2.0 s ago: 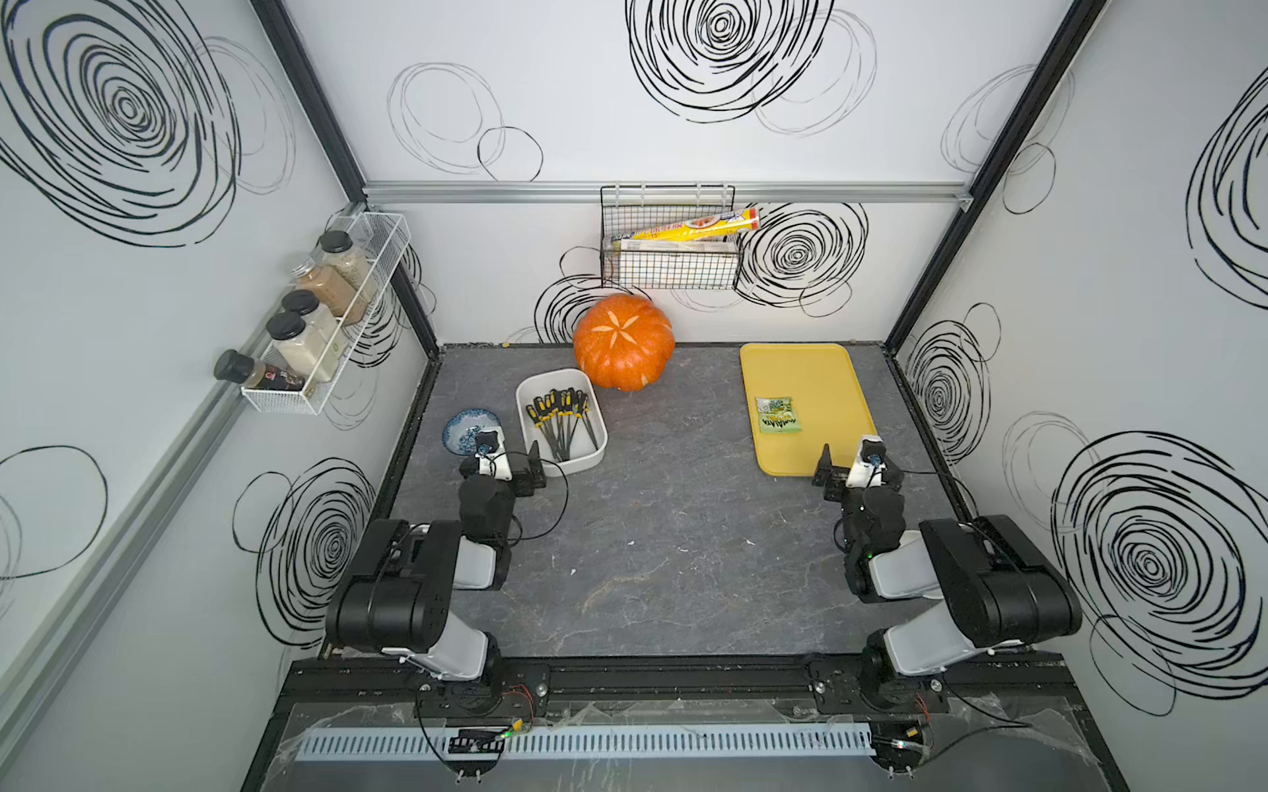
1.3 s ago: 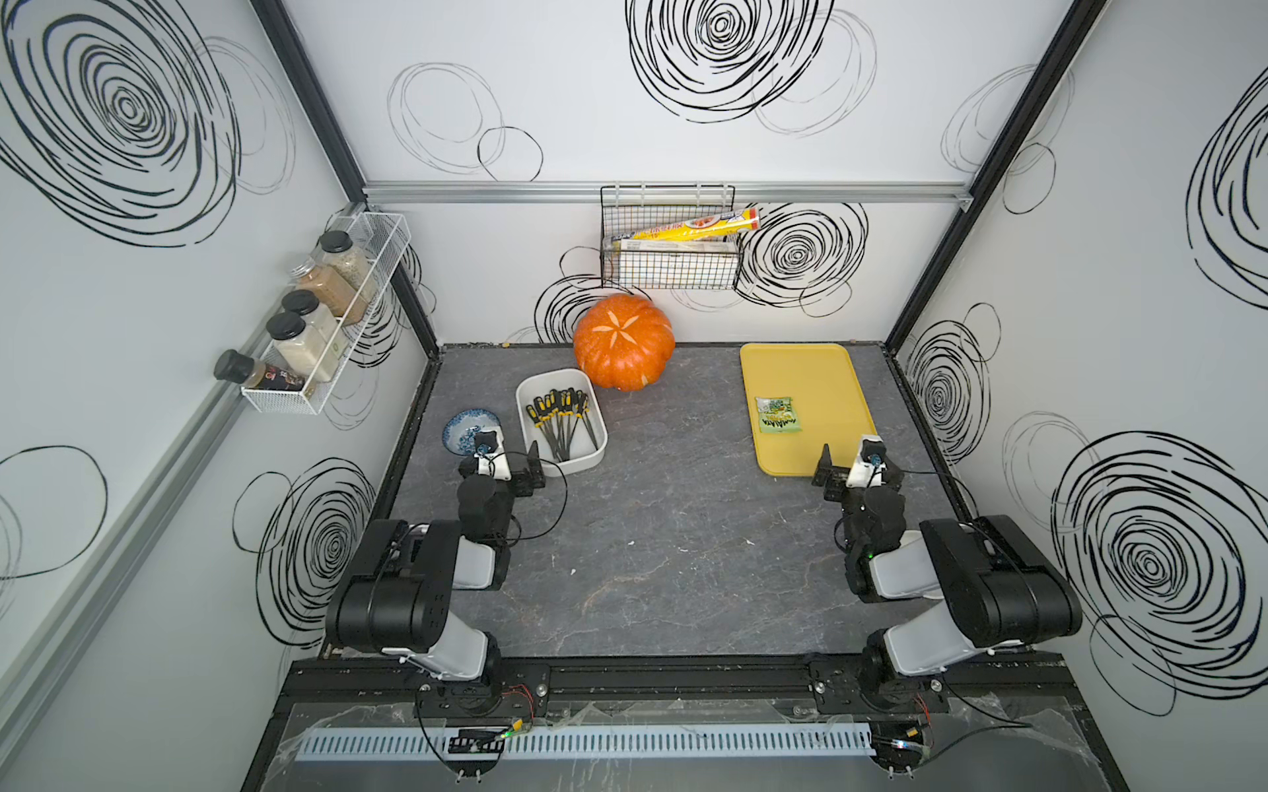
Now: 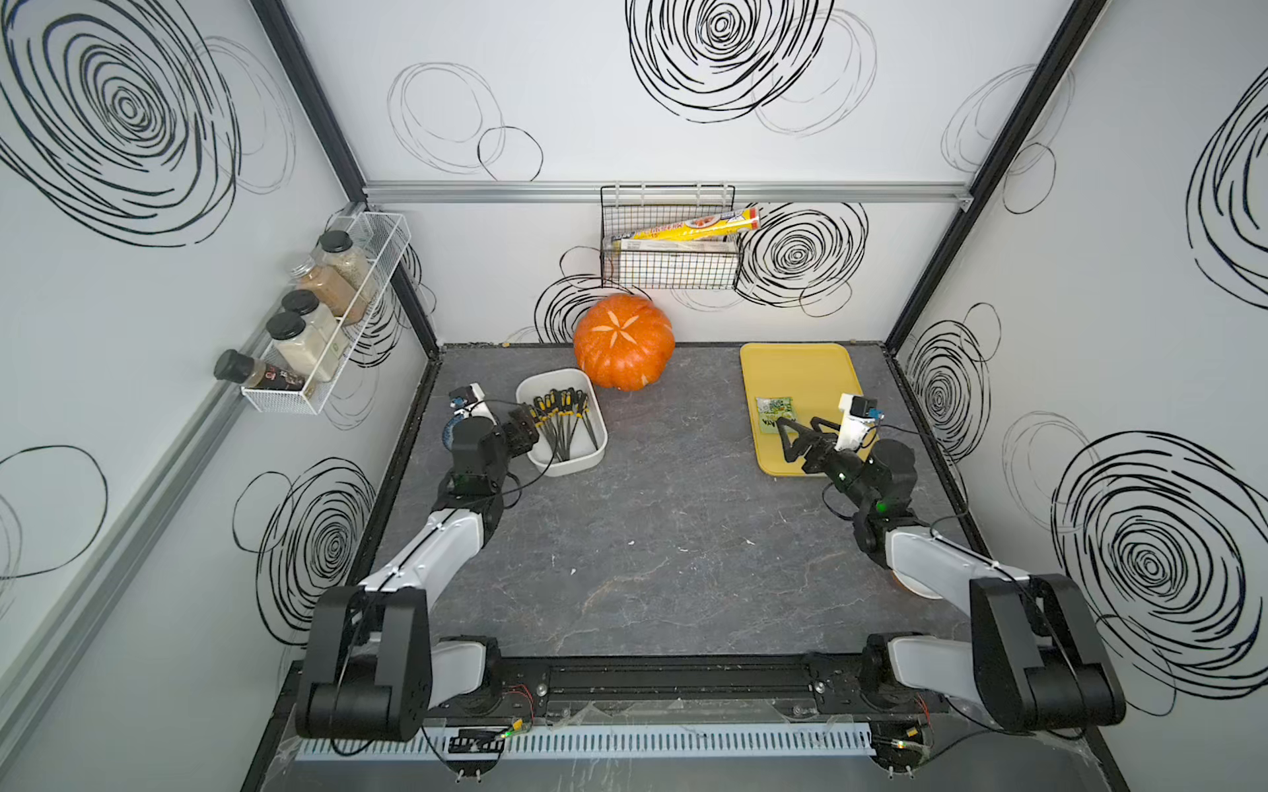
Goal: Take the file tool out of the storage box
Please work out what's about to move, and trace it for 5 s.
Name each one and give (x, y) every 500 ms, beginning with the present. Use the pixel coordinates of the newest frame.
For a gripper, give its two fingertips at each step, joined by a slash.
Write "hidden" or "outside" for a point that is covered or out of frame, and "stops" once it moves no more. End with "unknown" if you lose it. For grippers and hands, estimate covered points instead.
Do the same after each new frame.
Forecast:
white storage box: (561, 420) (561, 420) (568, 429) (574, 438) (594, 456) (626, 487) (637, 503) (652, 511) (662, 513) stops
file with black-yellow handle: (557, 424) (557, 424) (564, 433) (570, 442) (588, 460) (620, 491) (631, 506) (646, 513) (656, 515) stops
file with black-yellow handle: (563, 422) (563, 422) (569, 431) (575, 440) (594, 459) (624, 491) (635, 506) (650, 513) (660, 515) stops
file with black-yellow handle: (569, 422) (569, 422) (575, 431) (581, 440) (600, 459) (630, 491) (641, 506) (656, 513) (666, 515) stops
robot's left gripper: (493, 421)/(526, 407) (522, 443)/(538, 435) (529, 448)/(536, 444) (531, 455)/(535, 453) (559, 482)/(564, 481) (585, 510)/(589, 509) (592, 524)/(596, 523) (606, 530)/(610, 529) (621, 535)/(626, 534) (616, 543)/(639, 539) (581, 501)/(617, 491)
robot's right gripper: (779, 419)/(812, 419) (739, 437)/(761, 436) (738, 439)/(760, 439) (735, 443)/(756, 444) (722, 457)/(743, 458) (682, 481)/(706, 474) (685, 493)/(707, 489) (684, 499)/(705, 496) (691, 499)/(703, 497) (691, 493)/(709, 490) (686, 460)/(701, 453)

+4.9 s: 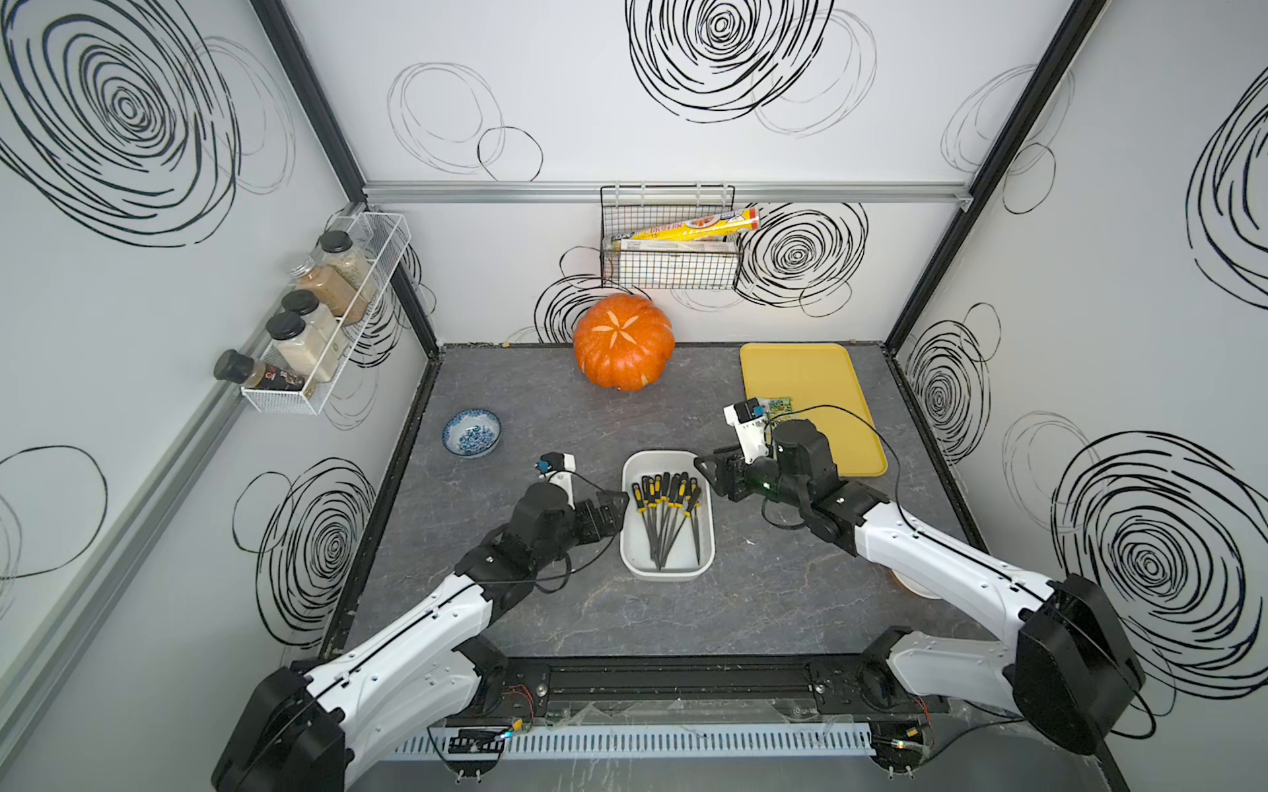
file with black-yellow handle: (662, 517) (662, 517) (662, 517) (662, 517) (662, 515) (662, 506) (652, 493) (643, 500) (638, 503) (632, 505) (612, 483)
robot's left gripper: (587, 507)/(627, 498) (582, 500)/(609, 498) (587, 504)/(614, 504) (587, 506)/(615, 506) (587, 509)/(616, 507) (594, 511)/(620, 511) (624, 522)/(645, 531) (635, 527)/(654, 536) (645, 530)/(650, 532) (644, 531)/(646, 532) (622, 509)/(625, 509)
robot's right gripper: (694, 463)/(713, 455) (655, 482)/(667, 477) (648, 488)/(661, 483) (646, 487)/(658, 482) (645, 482)/(652, 480) (643, 465)/(650, 463) (625, 442)/(630, 440) (618, 461)/(622, 459) (619, 465)/(622, 463) (619, 476)/(630, 466) (659, 445)/(696, 422)

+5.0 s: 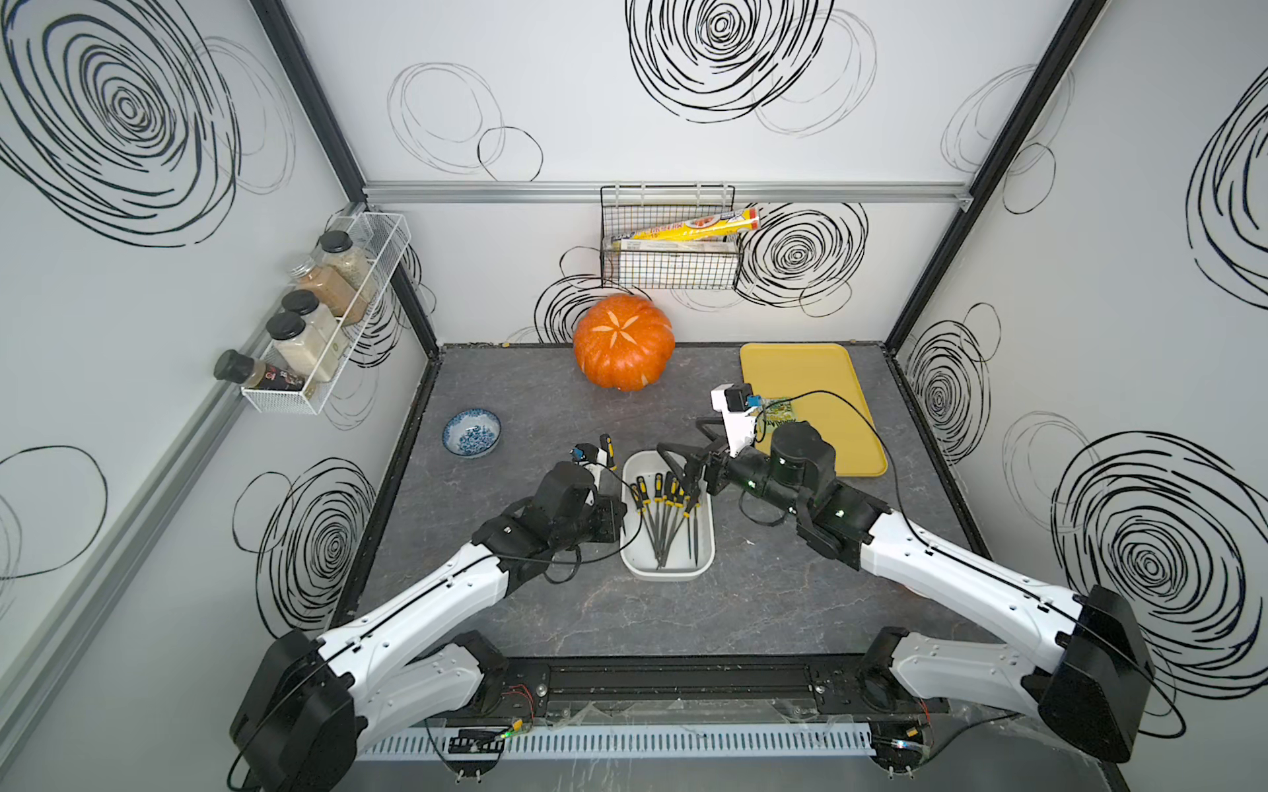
file with black-yellow handle: (612, 483) (598, 515) (600, 531) stops
file with black-yellow handle: (666, 517) (666, 517) (666, 517) (666, 517) (666, 517) (666, 517) (666, 517) (666, 518) (667, 517) (659, 504) (645, 483)
robot's left gripper: (622, 509)/(625, 509) (597, 546)/(600, 546) (597, 558)/(600, 558) (595, 556)/(601, 556) (592, 547)/(607, 547) (584, 506)/(604, 503) (600, 511)/(615, 507) (601, 499)/(617, 497) (601, 500)/(617, 498) (602, 501)/(618, 499) (623, 507)/(638, 510)
robot's right gripper: (660, 445)/(696, 422) (667, 471)/(703, 450) (673, 479)/(709, 457) (669, 484)/(704, 462) (666, 488)/(696, 469) (657, 494)/(678, 485) (656, 493)/(676, 486) (654, 494)/(673, 487) (661, 489)/(671, 486) (661, 478)/(669, 476) (637, 444)/(643, 442)

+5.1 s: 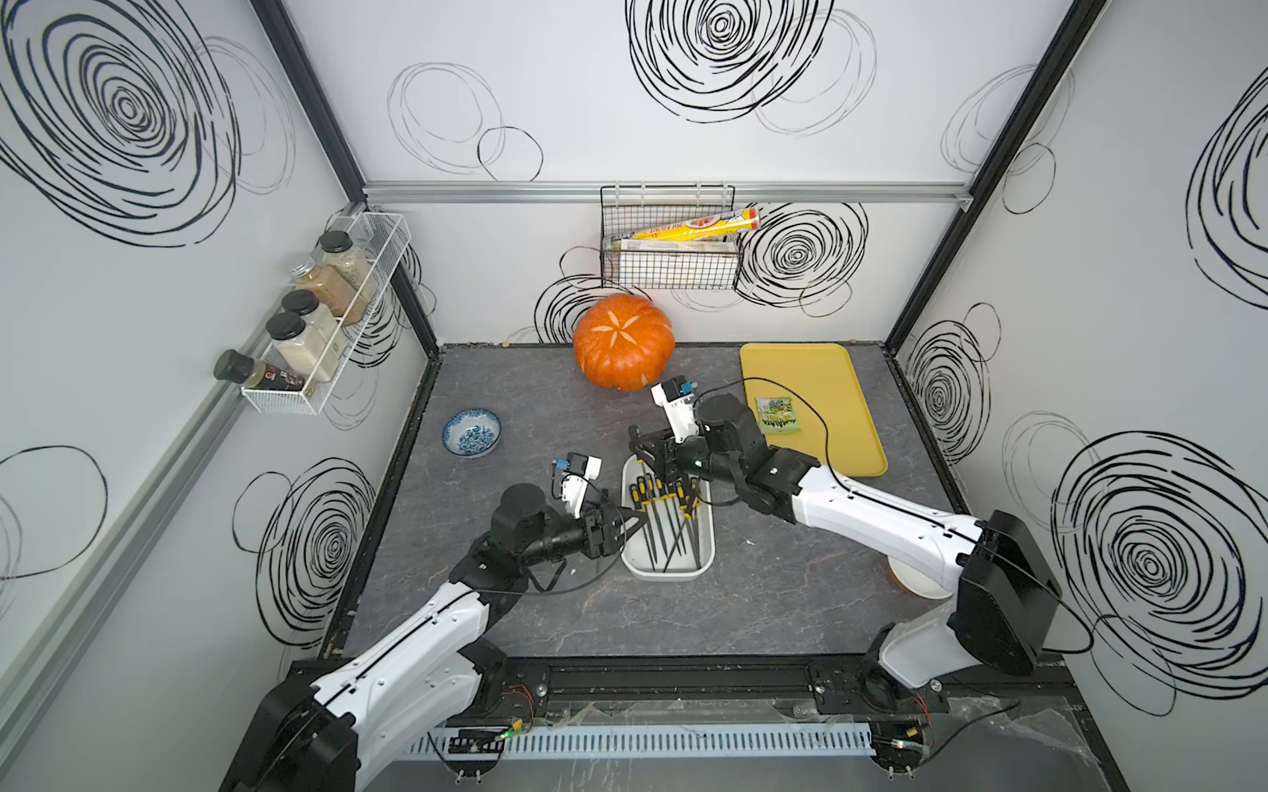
file with black-yellow handle: (642, 479) (636, 487) (636, 487) (630, 473) (605, 488) (586, 524) (580, 537) stops
robot's left gripper: (632, 512)/(646, 517) (645, 521)/(657, 527) (655, 525)/(657, 526) (644, 512)/(646, 512) (601, 542)/(605, 542) (585, 577)/(588, 577) (576, 576)/(580, 576) (575, 576)/(580, 576) (576, 576)/(581, 576) (573, 574)/(587, 574) (591, 504)/(612, 501)
robot's right gripper: (631, 445)/(637, 442) (628, 454)/(633, 452) (629, 454)/(633, 452) (630, 466)/(651, 455) (675, 469)/(704, 455) (685, 478)/(713, 463) (686, 480)/(713, 463) (678, 490)/(703, 474) (671, 500)/(695, 485) (666, 506)/(687, 492) (654, 490)/(667, 483)

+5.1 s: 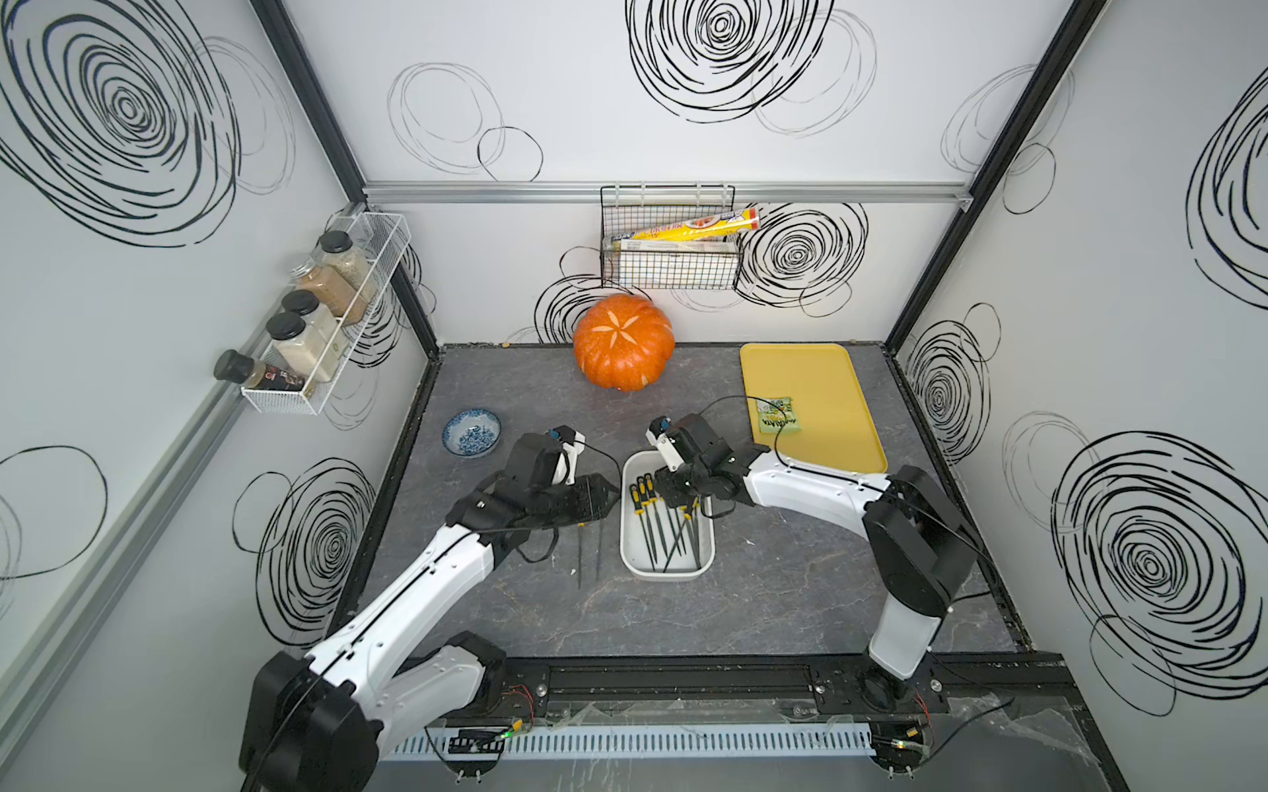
robot's left gripper: (597, 499)/(620, 495) (617, 496)/(635, 497) (618, 494)/(635, 496) (620, 495)/(637, 498) stops

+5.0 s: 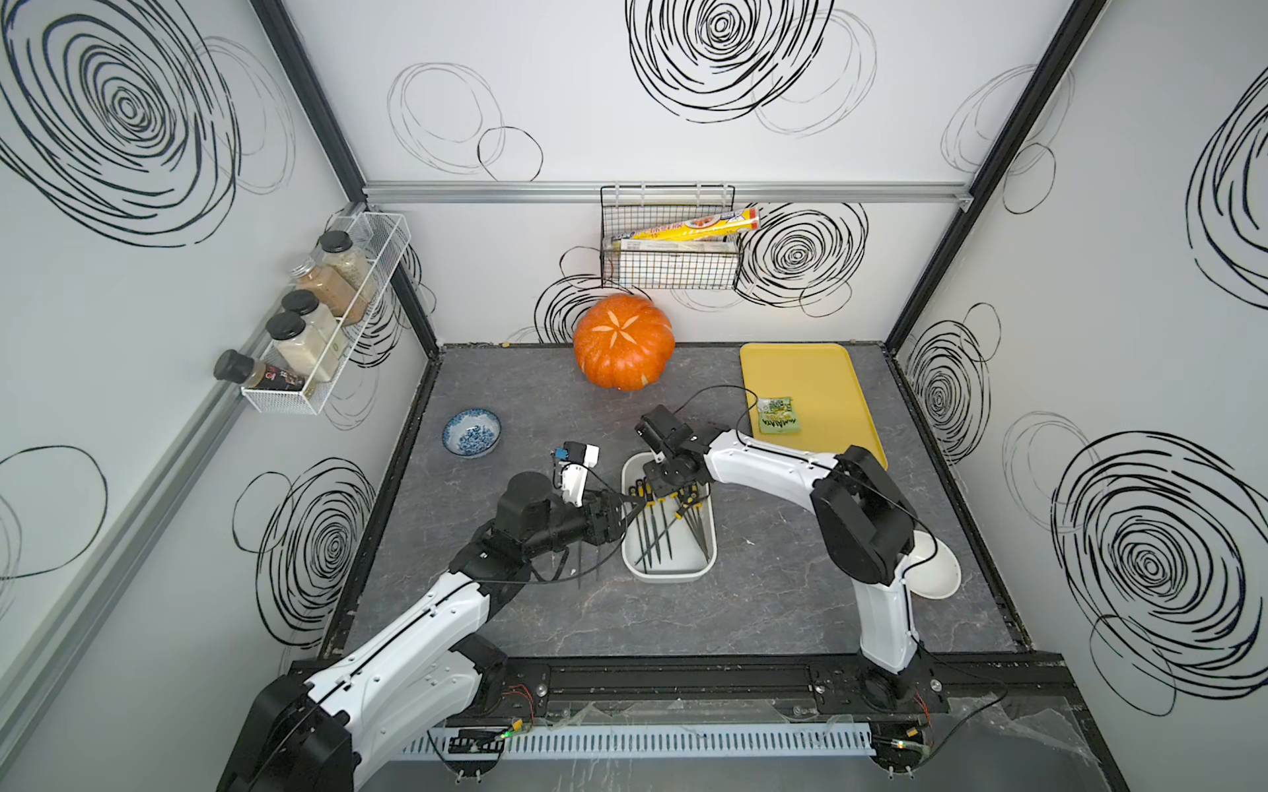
file with black-yellow handle: (670, 517) (670, 519) (670, 517) (673, 504) (677, 479) (660, 482) (648, 491) (641, 488) (606, 479) (562, 531) (557, 543)
robot's left gripper: (624, 498)/(644, 502) (624, 501)/(646, 505) (624, 503)/(647, 506) (626, 505)/(648, 509) (634, 512)/(657, 517) (649, 510)/(670, 520) (657, 513)/(669, 518) (661, 516)/(663, 517) (614, 510)/(617, 510) (559, 560)/(562, 560) (554, 575)/(557, 575)
robot's right gripper: (662, 478)/(668, 475) (655, 449)/(662, 447) (660, 467)/(667, 465) (671, 454)/(677, 451) (669, 424)/(676, 421) (652, 431)/(658, 428) (641, 450)/(645, 448) (641, 457)/(656, 450) (686, 446)/(717, 431) (724, 452)/(761, 440) (747, 446)/(789, 437)

